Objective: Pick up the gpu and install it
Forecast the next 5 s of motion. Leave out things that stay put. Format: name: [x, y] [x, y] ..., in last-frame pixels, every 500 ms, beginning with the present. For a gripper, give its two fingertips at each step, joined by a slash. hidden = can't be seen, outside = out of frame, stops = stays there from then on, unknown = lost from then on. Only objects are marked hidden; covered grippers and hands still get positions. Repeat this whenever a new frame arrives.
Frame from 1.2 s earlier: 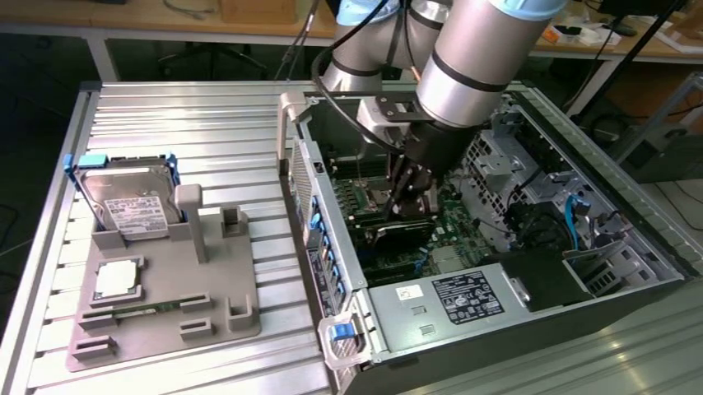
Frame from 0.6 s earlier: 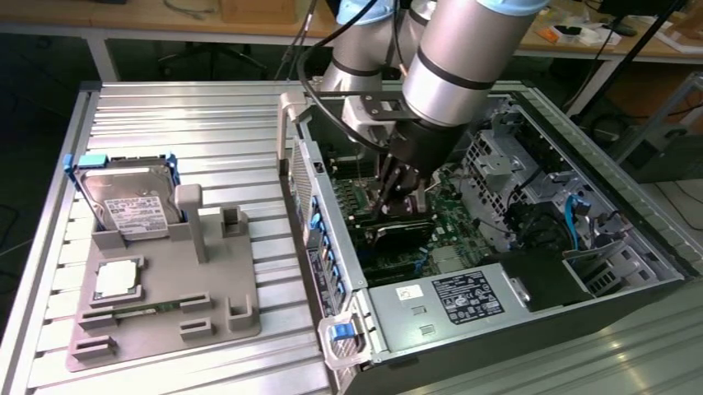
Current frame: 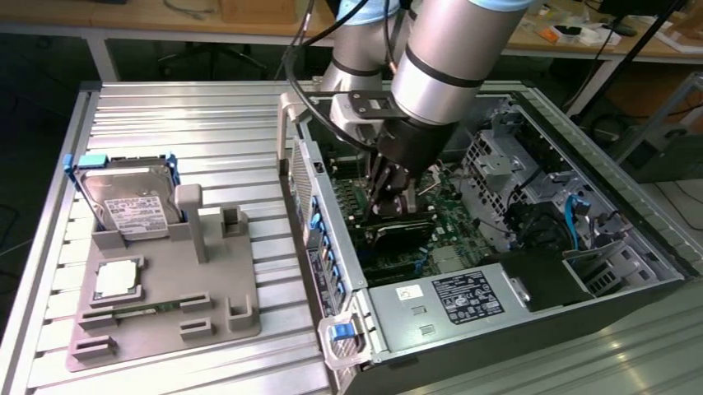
gripper: [371, 215]/[372, 216] [366, 216]/[366, 216] [359, 216]/[359, 217] [350, 217]/[350, 218] [345, 218]/[345, 218] [341, 218]/[341, 218] stops

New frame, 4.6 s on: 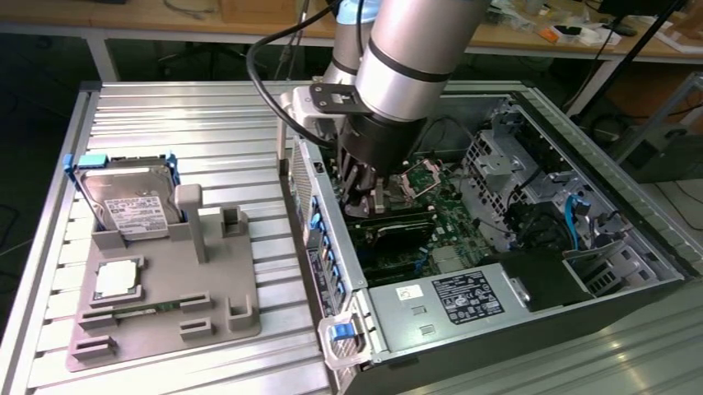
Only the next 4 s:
gripper: [340, 216]/[340, 217] [339, 216]/[339, 217] [339, 218]/[339, 218] [340, 218]/[341, 219] [346, 218]/[346, 218] [355, 216]/[355, 217] [362, 217]/[362, 217] [369, 217]/[369, 217] [375, 217]/[375, 217]

